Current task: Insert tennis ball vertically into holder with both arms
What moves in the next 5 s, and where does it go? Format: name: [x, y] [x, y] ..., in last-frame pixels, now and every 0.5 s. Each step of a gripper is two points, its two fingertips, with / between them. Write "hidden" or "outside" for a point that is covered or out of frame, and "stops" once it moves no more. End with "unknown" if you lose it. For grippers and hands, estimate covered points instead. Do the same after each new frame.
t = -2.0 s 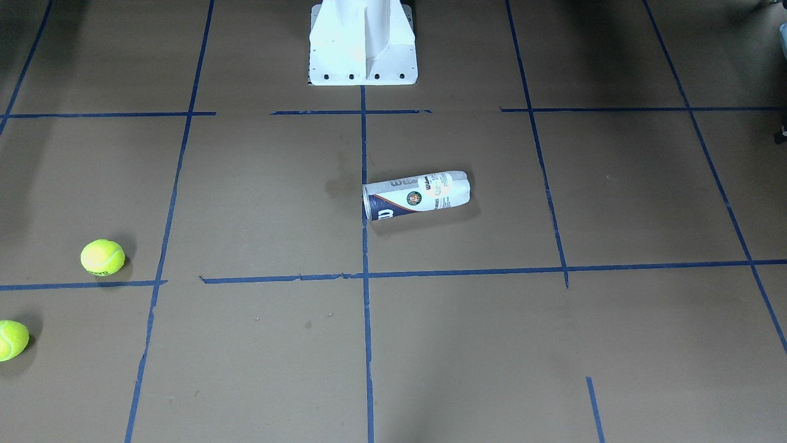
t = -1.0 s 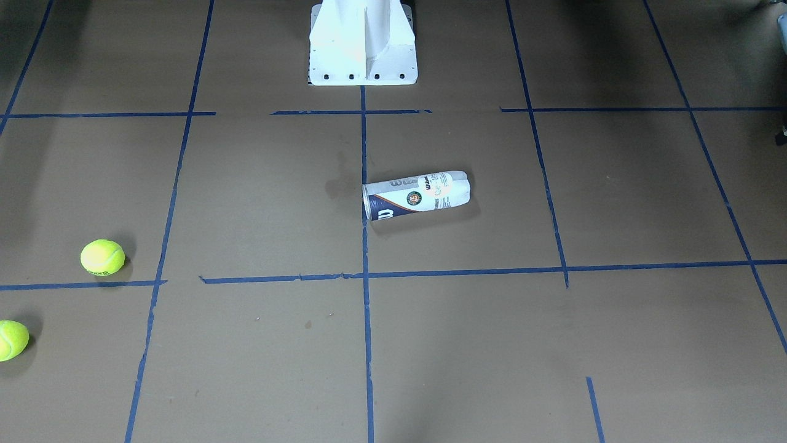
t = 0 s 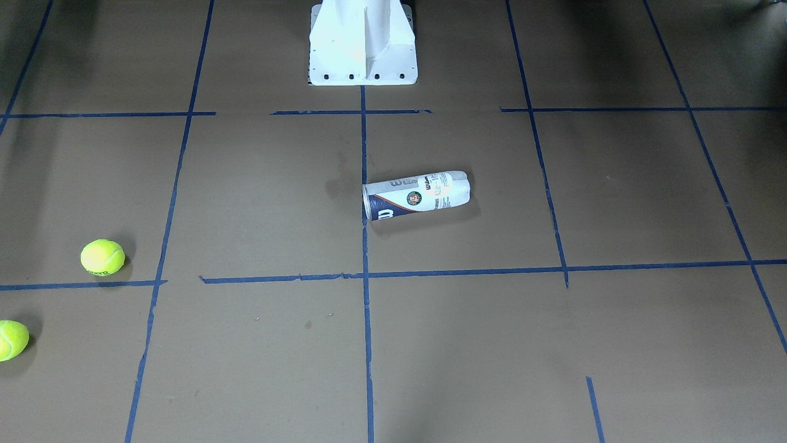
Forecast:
robot's left gripper: outside [779, 214]/[718, 179] [624, 208]/[582, 162] [513, 187]/[480, 142] [433, 176]/[404, 139] [401, 182]/[378, 148] [395, 198]/[379, 166] [389, 199]/[376, 169] [387, 200]/[375, 169] stops

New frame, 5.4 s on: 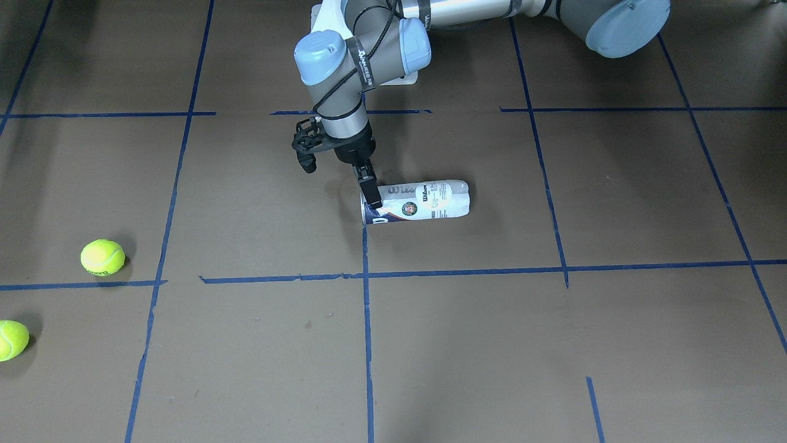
white tennis ball can: [416, 202] [417, 200] [419, 199] [419, 198] [419, 198] [412, 195] [405, 192] [383, 182] [373, 173] [365, 163] [361, 161]
robot's left gripper: [379, 209]/[369, 180] [369, 206]/[359, 176] [373, 208]/[364, 178] [380, 212]/[371, 182] [384, 220]/[375, 190] [386, 224]/[377, 196] [373, 222]/[366, 198] [337, 206]/[326, 183] [314, 194]/[297, 169] [326, 167]/[304, 138] [352, 164]/[329, 132]

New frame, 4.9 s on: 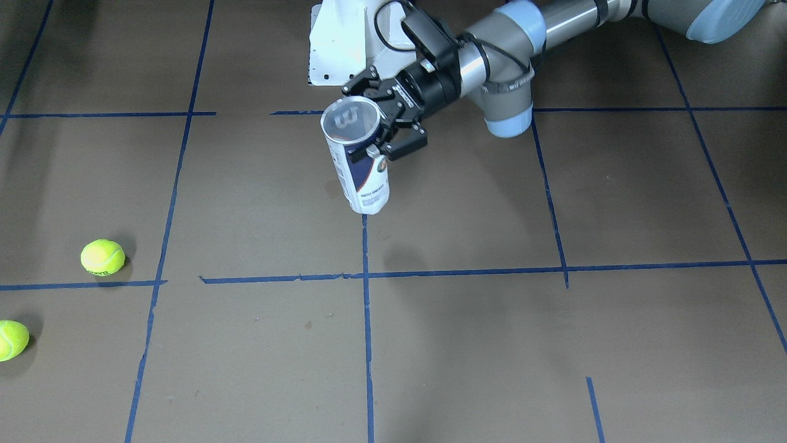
white tennis ball can: [358, 156] [372, 177] [382, 190] [379, 186] [377, 183] [376, 181] [378, 182] stops
robot's left gripper: [344, 158]/[322, 126] [373, 190]/[349, 158] [377, 203]/[351, 171] [368, 194]/[343, 163] [370, 193]/[344, 160] [373, 194]/[345, 159] [377, 196]/[348, 161] [383, 199]/[354, 165] [384, 201]/[356, 168] [386, 205]/[358, 172] [386, 207]/[358, 174]

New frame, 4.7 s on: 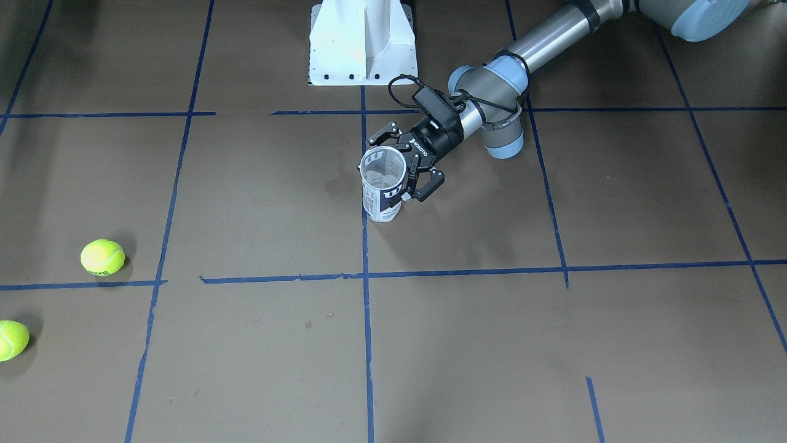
yellow tennis ball: [103, 257] [103, 257] [103, 257] [103, 257] [103, 257] [103, 257] [103, 257] [103, 257] [112, 254] [161, 221] [237, 166]
robot's right gripper: outside outside outside outside [68, 220]/[10, 239] [100, 241]/[46, 260] [119, 249]/[70, 268] [130, 248]/[83, 267] [128, 251]/[95, 265] [162, 228]/[126, 243] [242, 162]/[203, 174]

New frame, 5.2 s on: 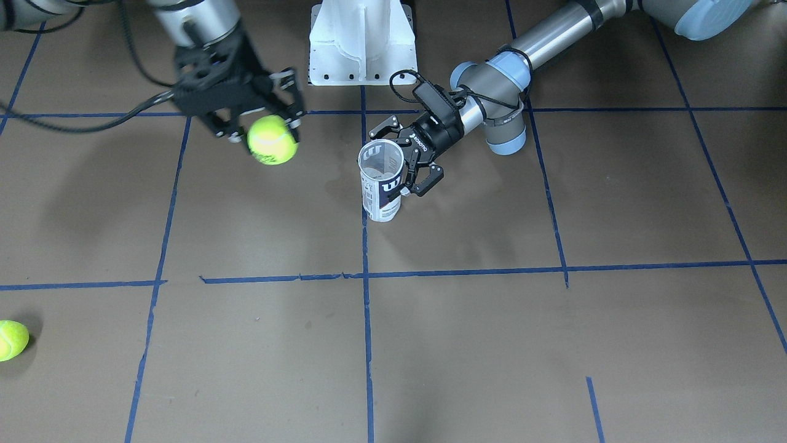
yellow tennis ball: [272, 140] [343, 131] [390, 128] [385, 153] [382, 191] [381, 188] [381, 192] stops
robot's right gripper: [294, 138]/[254, 149] [381, 112]/[342, 120] [411, 129]/[371, 135] [401, 140]/[360, 145] [406, 136]/[350, 142] [407, 132]/[351, 139] [386, 122]/[329, 133] [298, 156]/[237, 171] [188, 194]/[120, 216] [66, 256]/outside [12, 319]/outside

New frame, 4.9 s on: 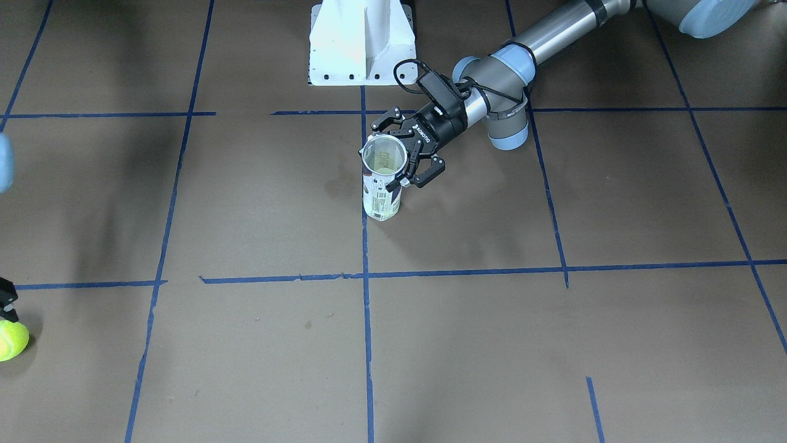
yellow tennis ball: [7, 340] [7, 340] [7, 340] [7, 340] [7, 340] [18, 334] [55, 314] [92, 294] [142, 266] [232, 210] [323, 155]
robot's right gripper: [17, 315]/outside [1, 322]/outside [9, 321]/outside [28, 315]/outside [31, 316]/outside [29, 324]/outside [43, 328]/[4, 349] [87, 303]/[47, 324] [203, 222]/[164, 240] [297, 151]/[258, 163] [361, 120]/[325, 129]

